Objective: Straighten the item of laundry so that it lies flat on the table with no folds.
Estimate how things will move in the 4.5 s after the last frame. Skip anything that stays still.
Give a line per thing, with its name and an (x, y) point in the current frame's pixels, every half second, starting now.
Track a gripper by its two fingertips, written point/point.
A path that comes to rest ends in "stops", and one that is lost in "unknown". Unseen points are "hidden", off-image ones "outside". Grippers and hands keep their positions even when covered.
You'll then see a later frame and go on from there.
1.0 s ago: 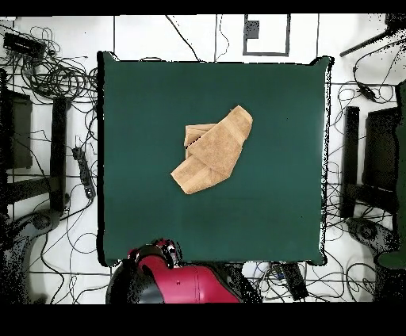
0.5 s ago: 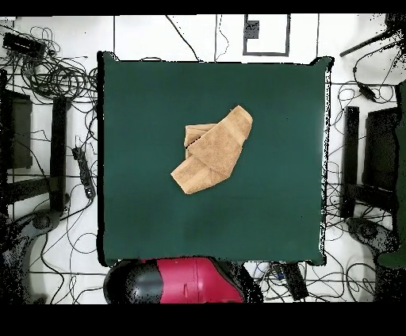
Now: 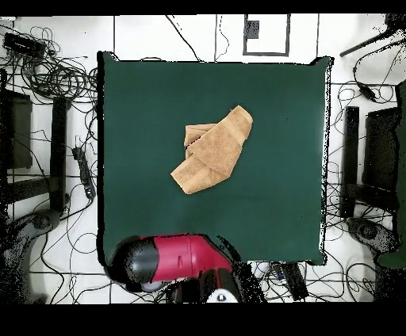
gripper: (159, 264)/(159, 264) (166, 242)/(166, 242) (171, 248)/(171, 248) (173, 248)/(173, 248) (173, 247)/(173, 247) (172, 246)/(172, 246) (172, 246)/(172, 246) (172, 243)/(172, 243) (172, 241)/(172, 241) (170, 231)/(170, 231)

